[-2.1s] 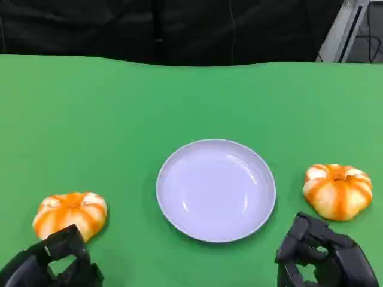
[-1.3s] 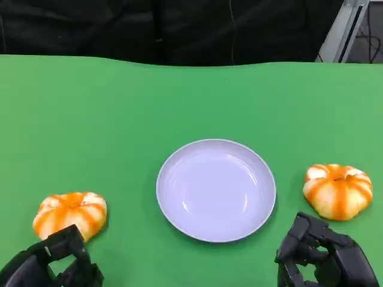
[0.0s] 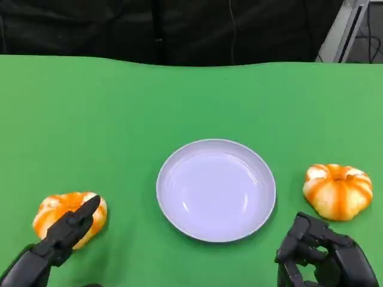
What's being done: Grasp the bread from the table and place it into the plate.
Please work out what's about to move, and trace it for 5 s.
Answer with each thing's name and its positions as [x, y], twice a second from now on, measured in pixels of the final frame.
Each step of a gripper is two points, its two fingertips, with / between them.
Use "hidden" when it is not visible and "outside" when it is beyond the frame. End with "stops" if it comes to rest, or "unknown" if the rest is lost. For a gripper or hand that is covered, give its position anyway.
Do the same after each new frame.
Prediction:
orange striped bread roll: [70, 219] [70, 219] [70, 219] [70, 219] [70, 219] [70, 219] [70, 218] [68, 216] [66, 213] [72, 197] [104, 173]
left gripper: [101, 286]/[98, 197] [113, 286]/[104, 181] [101, 275]/[109, 171] [91, 271]/[101, 176] [80, 251]/[86, 171] [79, 250]/[86, 180] [79, 244]/[86, 188] [85, 232]/[87, 199] [86, 230]/[82, 200] [94, 215]/[89, 185] [124, 191]/[120, 162]

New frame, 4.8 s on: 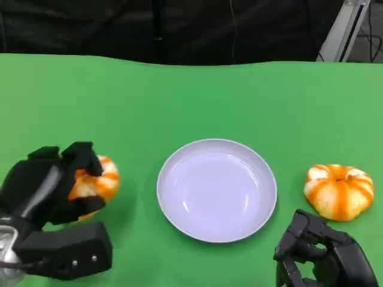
orange striped bread roll: [82, 185] [136, 155] [176, 149] [197, 152] [200, 165] [198, 179] [196, 193] [195, 197] [194, 198] [193, 199] [191, 205]
left gripper: [104, 202]/[99, 173] [154, 175]/[153, 145] [190, 169]/[192, 140] [210, 172]/[214, 144] [211, 186]/[217, 151] [208, 204]/[216, 158] [204, 221]/[215, 165] [207, 218]/[219, 158] [211, 213]/[222, 150] [209, 209]/[221, 153] [190, 205]/[205, 189]

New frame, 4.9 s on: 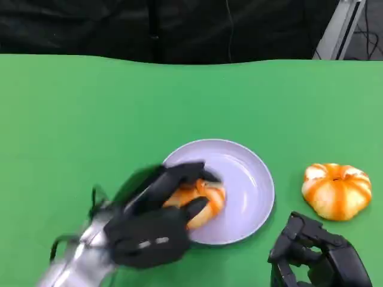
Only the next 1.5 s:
orange striped bread roll: [191, 203] [191, 212] [191, 219] [191, 219]
lavender plate: [215, 192] [207, 202] [200, 209] [200, 209]
left gripper: [206, 200]/[220, 181] [125, 228]/[146, 221] [61, 250]/[88, 253] [66, 248]/[92, 250]
right gripper: [279, 263]/[271, 260] [283, 261]/[275, 258] [286, 260]/[279, 257] [287, 261]/[279, 258]

